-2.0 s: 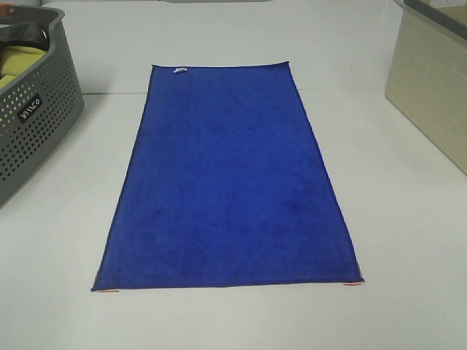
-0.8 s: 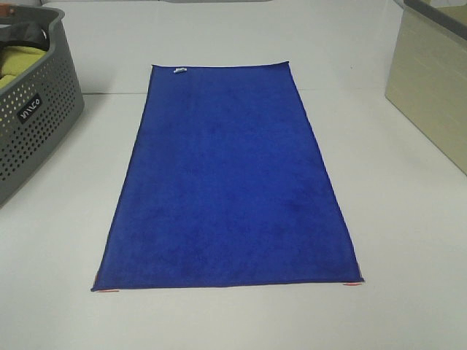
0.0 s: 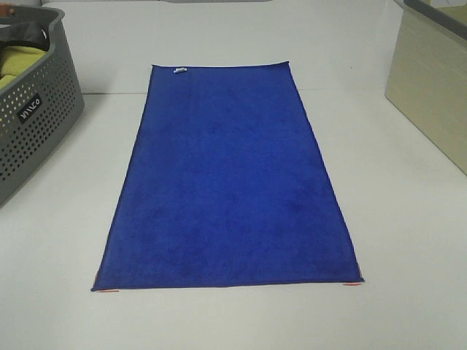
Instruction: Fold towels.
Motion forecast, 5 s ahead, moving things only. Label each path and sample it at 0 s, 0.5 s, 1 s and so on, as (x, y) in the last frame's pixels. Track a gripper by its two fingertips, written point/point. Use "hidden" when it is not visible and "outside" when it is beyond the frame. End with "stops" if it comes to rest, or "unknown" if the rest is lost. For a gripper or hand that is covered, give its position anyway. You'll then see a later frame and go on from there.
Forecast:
left gripper: outside outside outside outside outside outside (32, 235)/(1, 246) (70, 237)/(39, 250) (114, 239)/(83, 255) (145, 245)/(118, 260) (124, 260)/(114, 269)
right gripper: outside outside outside outside outside outside (402, 248)/(464, 267) (370, 244)/(425, 261) (332, 240)/(380, 254) (305, 238)/(342, 249) (318, 249)/(332, 256)

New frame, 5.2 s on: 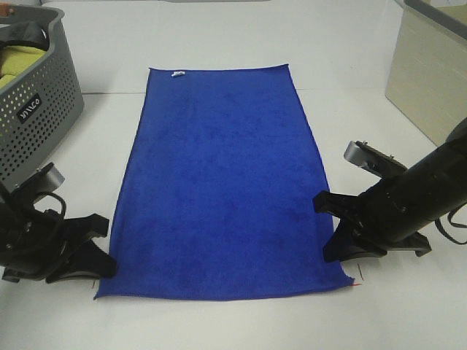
blue towel: (223, 192) (220, 229) (218, 188) (220, 158) (221, 139) (220, 138) stops
left gripper: (116, 267)/(113, 273) (81, 332)/(79, 339) (88, 247)/(86, 254) (121, 140)/(118, 145) (144, 77)/(142, 82) (154, 78)/(146, 82) (164, 78)/(151, 82) (159, 95)/(136, 102) (151, 115)/(117, 125) (142, 146)/(105, 158) (146, 146)/(110, 157)
right gripper: (324, 253)/(328, 258) (352, 317)/(356, 324) (339, 226)/(342, 233) (316, 119)/(319, 124) (301, 83)/(304, 85) (290, 87)/(307, 90) (280, 90)/(309, 96) (285, 97)/(317, 104) (292, 105)/(326, 113) (309, 124)/(344, 138) (301, 133)/(334, 148)

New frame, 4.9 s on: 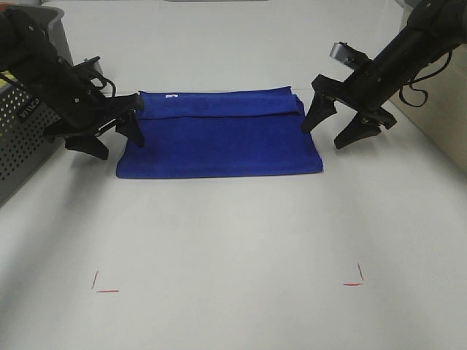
blue towel: (220, 136) (220, 136) (222, 137) (219, 157) (216, 173) (213, 160) (210, 150) (209, 150) stops
left gripper: (142, 144)/(106, 157) (159, 150)/(120, 158) (157, 158)/(140, 161) (135, 186)/(131, 188) (119, 196)/(115, 198) (121, 160)/(117, 162) (125, 136)/(115, 138) (129, 132)/(104, 137) (132, 129)/(92, 136) (138, 139)/(95, 149) (135, 143)/(109, 150)
right gripper: (304, 131)/(337, 146) (293, 139)/(324, 153) (294, 153)/(310, 157) (312, 178)/(316, 179) (322, 191)/(326, 192) (313, 160)/(317, 162) (302, 132)/(311, 135) (298, 130)/(319, 137) (294, 128)/(327, 139) (298, 126)/(337, 136) (302, 126)/(341, 135)

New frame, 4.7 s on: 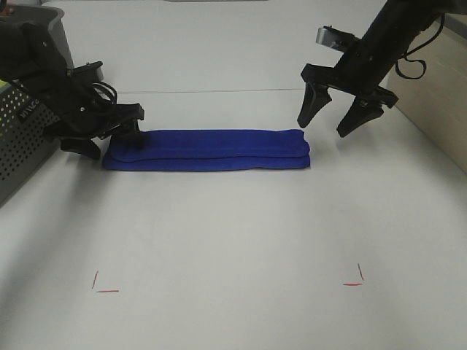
blue towel: (207, 150) (205, 150) (204, 145) (221, 141) (240, 144) (247, 149) stops
left gripper: (141, 145)/(98, 157) (131, 142)/(114, 147) (131, 119)/(125, 120) (184, 100)/(178, 101) (248, 96)/(232, 106) (283, 87)/(254, 108) (210, 43)/(183, 63) (190, 41)/(163, 60) (189, 42)/(162, 61) (189, 47)/(161, 64) (168, 47)/(136, 59)
right gripper: (301, 126)/(341, 135) (302, 126)/(342, 134) (302, 125)/(342, 134) (301, 125)/(341, 134) (299, 122)/(338, 133) (298, 115)/(337, 127) (259, 77)/(289, 106) (238, 84)/(257, 119) (245, 118)/(269, 143) (251, 101)/(278, 123) (269, 80)/(301, 103)

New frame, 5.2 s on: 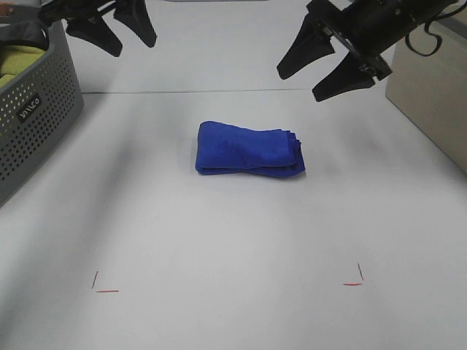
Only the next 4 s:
left gripper: (153, 45)/(118, 55) (87, 12)/(39, 12) outside outside outside outside outside outside outside
right gripper: (281, 74)/(316, 97) (355, 59)/(405, 74) outside outside outside outside outside outside outside

